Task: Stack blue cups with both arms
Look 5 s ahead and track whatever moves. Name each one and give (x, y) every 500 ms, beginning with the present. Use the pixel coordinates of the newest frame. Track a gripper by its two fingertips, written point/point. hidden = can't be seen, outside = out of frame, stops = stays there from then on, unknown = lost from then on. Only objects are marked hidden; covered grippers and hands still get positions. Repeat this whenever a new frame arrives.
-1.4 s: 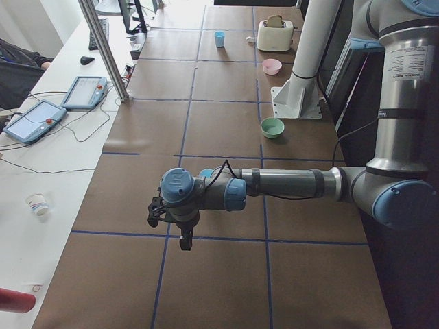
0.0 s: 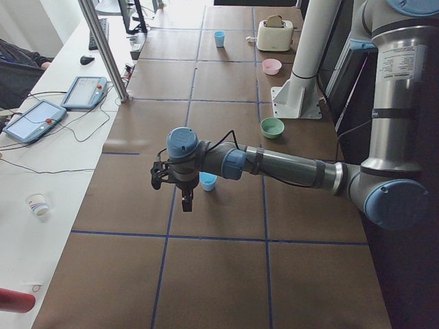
blue cup: (208, 180) (208, 180) (208, 180) (208, 180) (208, 180) (208, 180) (208, 143) (209, 108) (212, 103) (216, 98) (219, 95)
robot's left gripper: (190, 207)/(191, 185) (203, 193)/(201, 173) (209, 194)/(207, 176) (209, 196)/(207, 178) (211, 193)/(210, 182) (212, 182)/(212, 182) (209, 157)/(209, 156) (212, 114)/(212, 113) (219, 97)/(219, 97) stops

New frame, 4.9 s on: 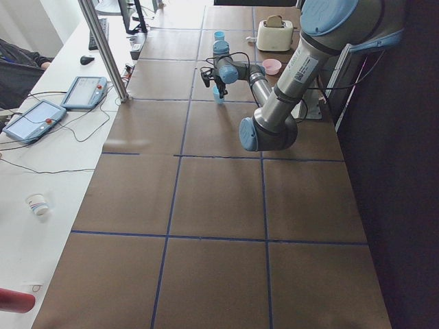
blue cup: (219, 39) hidden hidden hidden hidden hidden hidden (216, 34) (213, 36) (208, 42) (214, 57)
robot's left gripper: (222, 97)/(222, 97) (224, 97)/(221, 92) (225, 92)/(218, 80) (223, 94)/(217, 81) (220, 98)/(215, 84) (219, 100)/(214, 87) (220, 105)/(215, 91) (221, 110)/(216, 96) (216, 130)/(214, 116) (211, 149)/(214, 134) (208, 155)/(211, 140)
robot's right gripper: (217, 1)/outside (217, 2)/outside (218, 10)/(218, 6) (217, 22)/(218, 17) (217, 30)/(218, 25) (219, 34)/(221, 29) (220, 34)/(220, 32) (219, 32)/(219, 32) (212, 31)/(212, 31) (208, 43)/(209, 43) (217, 60)/(218, 60)

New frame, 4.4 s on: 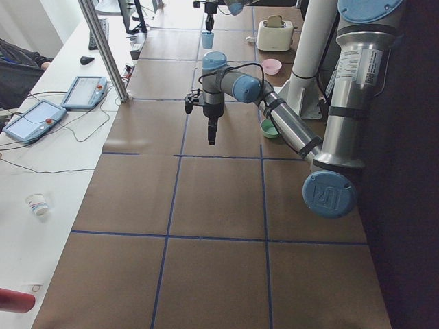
blue cup: (207, 40) (213, 56) (219, 74) (220, 84) (220, 91) stops
robot's left gripper: (211, 148)/(214, 134) (208, 154)/(211, 139) (205, 165)/(210, 150) (202, 174)/(209, 158) (202, 175)/(208, 159) (201, 176)/(208, 160) (198, 185)/(204, 167) (194, 197)/(201, 178) (189, 235)/(196, 211) (190, 251)/(197, 226) (190, 251)/(197, 226)
robot's right gripper: (208, 41)/(208, 41) (216, 58)/(216, 58) (222, 73)/(222, 72) (220, 76)/(220, 76) (219, 78)/(220, 76) (217, 74)/(221, 69) (216, 53)/(218, 46) (215, 30)/(215, 23) (212, 11)/(210, 5) (215, 2)/outside (220, 1)/outside

